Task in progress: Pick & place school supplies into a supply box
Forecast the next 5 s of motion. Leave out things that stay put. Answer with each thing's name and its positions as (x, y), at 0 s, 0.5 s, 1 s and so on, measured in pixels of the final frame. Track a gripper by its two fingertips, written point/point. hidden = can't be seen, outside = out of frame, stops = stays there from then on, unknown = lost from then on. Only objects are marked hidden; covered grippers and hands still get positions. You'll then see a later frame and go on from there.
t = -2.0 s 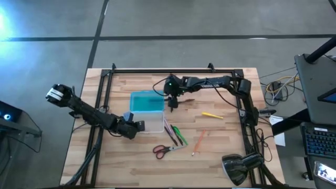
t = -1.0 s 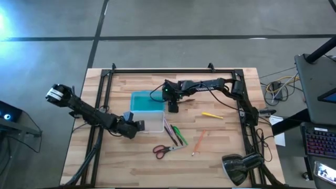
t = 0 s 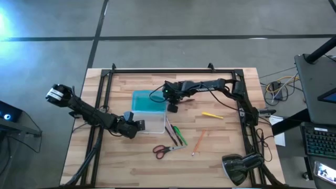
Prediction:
clear supply box with teal lid: (149, 112) (149, 112) (149, 112) (149, 112) (149, 112) (149, 112) (148, 114) (148, 116) (148, 116) (146, 116) (139, 117)
robot's left gripper: (141, 127)/(143, 126) (141, 127)/(143, 126) (142, 127)/(144, 126) (142, 127)/(144, 126) (142, 127)/(144, 127) (142, 127)/(144, 127) (142, 131)/(144, 131) (137, 129)/(139, 129) (138, 107)/(140, 108) (136, 107)/(138, 108) (121, 115)/(123, 117)
robot's right gripper: (171, 101)/(171, 101) (175, 91)/(175, 91) (172, 100)/(173, 97) (169, 97)/(170, 92) (168, 97)/(170, 92) (168, 97)/(169, 92) (171, 90)/(172, 87) (176, 90)/(177, 88) (177, 88)/(178, 86) (182, 91)/(184, 89) (183, 90)/(184, 88)

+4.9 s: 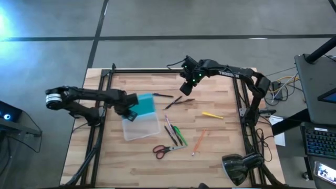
robot's left gripper: (125, 115)/(126, 116) (133, 104)/(134, 105) (139, 95)/(140, 95) (148, 88)/(149, 88) (158, 90)/(159, 90) (157, 91)/(157, 91) (158, 92)/(158, 92) (158, 92)/(158, 92) (156, 96)/(156, 96) (157, 89)/(157, 89) (152, 92)/(152, 92)
robot's right gripper: (183, 90)/(185, 88) (180, 92)/(181, 90) (173, 94)/(175, 92) (182, 94)/(184, 91) (194, 94)/(195, 93) (199, 96)/(200, 95) (199, 94)/(200, 94) stops

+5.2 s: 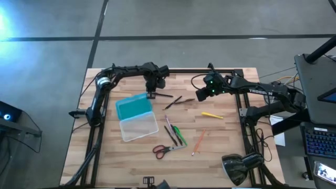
black pen: (163, 95) (162, 97) (162, 99) (164, 100) stops
robot's left gripper: (151, 90)/(151, 90) (151, 94)/(151, 94) (160, 94)/(160, 94) (166, 98)/(166, 98) (165, 93)/(167, 95) (165, 96)/(167, 99) (166, 93)/(169, 96) (164, 98)/(166, 102) (156, 122)/(158, 126) (156, 142)/(157, 146) (159, 150)/(160, 155)
robot's right gripper: (199, 93)/(200, 93) (199, 93)/(201, 92) (200, 93)/(201, 93) (198, 94)/(199, 93) (194, 97)/(198, 95) (194, 97)/(199, 95) (194, 98)/(199, 95) (194, 101)/(198, 97) (192, 113)/(195, 109) (193, 126)/(197, 121) (195, 128)/(200, 123)

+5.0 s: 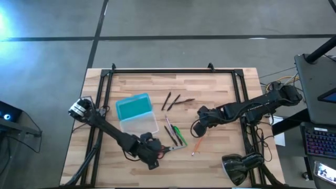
red-handled scissors: (166, 150) (166, 150) (166, 149) (168, 150) (145, 135) (135, 128) (135, 125) stops
robot's left gripper: (159, 150)/(160, 155) (160, 149)/(161, 155) (159, 150)/(160, 154) (160, 151)/(160, 153) (136, 128)/(137, 130) (129, 134)/(130, 135) (128, 132)/(132, 134) (135, 128)/(140, 132) (136, 128)/(141, 131) stops
robot's right gripper: (195, 128)/(200, 123) (198, 128)/(203, 123) (199, 129)/(203, 123) (199, 129)/(203, 123) (198, 127)/(200, 121) (195, 120)/(197, 114) (187, 124)/(189, 119) (173, 112)/(172, 105) (166, 103)/(164, 97) (168, 105)/(166, 100) (168, 104)/(167, 101)

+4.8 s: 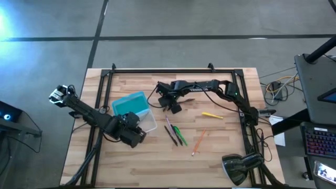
black pen: (168, 102) (167, 103) (161, 102) (146, 122) (148, 124) stops
black pen: (174, 102) (174, 103) (174, 103) (174, 103) (174, 103) (174, 103) (174, 103) (174, 103) (172, 105) (167, 109) (153, 115)
dark brown pen: (184, 101) (184, 101) (184, 101) (184, 101) (184, 101) (184, 101) (184, 101) (184, 101) (189, 107) (199, 118) (199, 117)
robot's left gripper: (136, 125)/(141, 129) (136, 125)/(141, 129) (135, 125)/(140, 128) (121, 125)/(126, 128) (120, 125)/(124, 128) (120, 123)/(124, 126) (122, 124)/(126, 127) (122, 124)/(126, 127) (122, 123)/(127, 126) stops
robot's right gripper: (168, 104)/(167, 101) (167, 102)/(167, 102) (163, 102)/(163, 101) (147, 123)/(147, 123) (141, 124)/(141, 124) (147, 123)/(146, 117) (167, 110)/(166, 103) (169, 107)/(168, 101) (172, 109)/(172, 108) (158, 105)/(157, 105) (140, 119)/(139, 118)

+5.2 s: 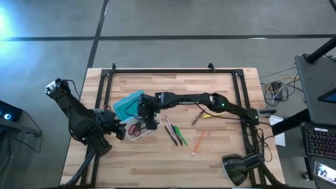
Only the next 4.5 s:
dark brown pen: (198, 117) (198, 117) (198, 117) (198, 117) (198, 117) (200, 118) (172, 114) (148, 117) (147, 120) (148, 122)
robot's left gripper: (121, 121)/(125, 124) (119, 117)/(124, 120) (119, 115)/(124, 119) (121, 117)/(125, 120) (121, 117)/(126, 120) (121, 116)/(126, 119) (121, 116)/(126, 119) (118, 119)/(122, 122) (120, 121)/(125, 124) (154, 123)/(155, 129)
robot's right gripper: (143, 122)/(142, 119) (160, 115)/(159, 109) (183, 110)/(182, 104) (202, 121)/(200, 113) (199, 122)/(196, 116) (200, 119)/(200, 118) (170, 105)/(170, 104) (146, 118)/(146, 117) (154, 118)/(154, 113) (180, 110)/(181, 104)

